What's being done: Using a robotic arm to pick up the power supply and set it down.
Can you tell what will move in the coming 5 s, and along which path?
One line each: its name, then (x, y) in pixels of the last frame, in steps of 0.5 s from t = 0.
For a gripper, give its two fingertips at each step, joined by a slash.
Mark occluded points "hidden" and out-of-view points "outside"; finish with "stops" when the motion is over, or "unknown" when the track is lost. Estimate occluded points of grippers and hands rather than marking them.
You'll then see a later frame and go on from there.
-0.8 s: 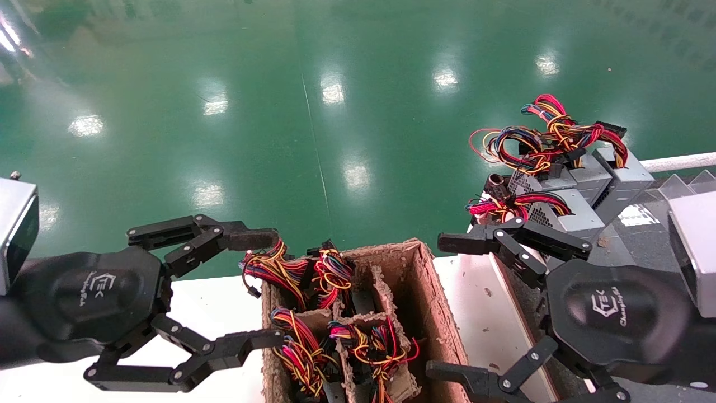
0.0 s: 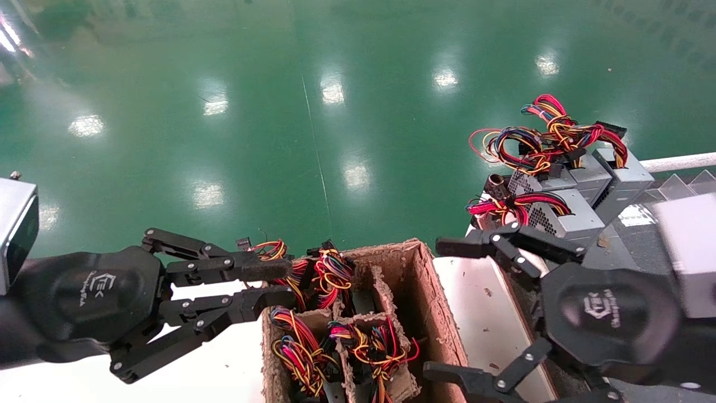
grey power supply with coloured cables: (379, 383) (379, 383) (379, 383) (379, 383) (379, 383) (379, 384) (381, 384) (394, 380) (411, 363) (440, 260) (558, 137)
robot's left gripper: (292, 300)/(292, 265) (294, 286)/(294, 278) (293, 289)/(293, 275) (290, 310)/(289, 257) (277, 338)/(278, 238) (269, 350)/(272, 231) stops
robot's right gripper: (427, 369)/(435, 273) outside/(413, 331) outside/(401, 369) outside/(391, 354) (377, 401)/(389, 356) (379, 391)/(385, 368) (381, 385)/(384, 374) (389, 349)/(392, 339) (406, 293)/(409, 283) (478, 170)/(482, 160) outside

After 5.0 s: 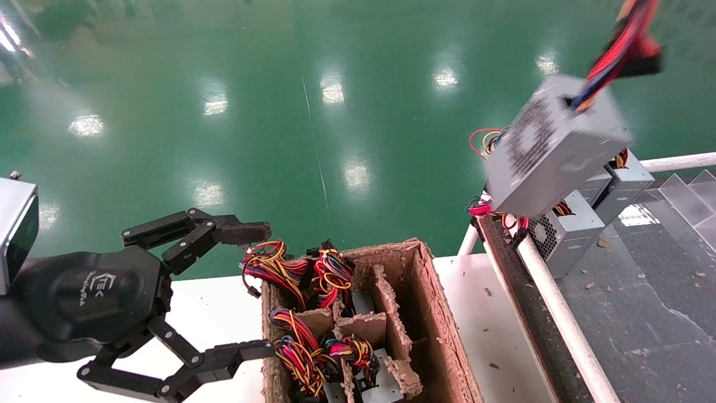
grey power supply with coloured cables: (558, 137) (591, 164) (625, 191) (658, 218) (637, 224) (618, 221) (605, 212) stops
robot's right gripper: outside outside outside outside (694, 148)/(702, 141) (651, 130)/(658, 124) (625, 118)/(633, 112) (619, 132)/(631, 122) (602, 131)/(629, 109) (542, 178)/(573, 139) (493, 229)/(518, 176)

